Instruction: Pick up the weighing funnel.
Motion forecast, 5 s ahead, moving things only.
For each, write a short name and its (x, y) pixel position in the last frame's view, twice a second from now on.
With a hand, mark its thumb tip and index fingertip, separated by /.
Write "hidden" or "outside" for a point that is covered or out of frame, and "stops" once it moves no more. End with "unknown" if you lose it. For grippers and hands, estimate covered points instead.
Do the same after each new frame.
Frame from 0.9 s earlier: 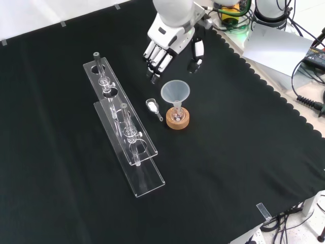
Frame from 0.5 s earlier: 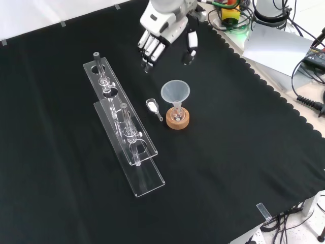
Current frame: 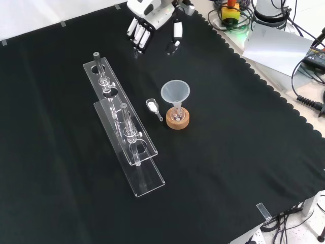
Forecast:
white five-fingered robot hand: (169, 53)/(137, 57) (162, 61)/(133, 65) (160, 73)/(132, 78) (158, 84)/(131, 89) (159, 89)/(132, 95) (160, 94)/(133, 100) (161, 98)/(135, 103) (162, 103)/(136, 107) (163, 105)/(137, 109) stops

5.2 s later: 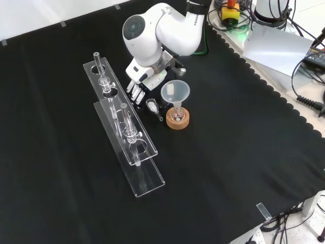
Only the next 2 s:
small glass weighing funnel with white powder: (154, 109) (154, 109) (153, 108) (150, 102) (145, 91)
white five-fingered robot hand: (163, 107)/(139, 109) (162, 107)/(139, 109) (161, 107)/(144, 107) (158, 100)/(141, 101) (152, 89)/(136, 90)

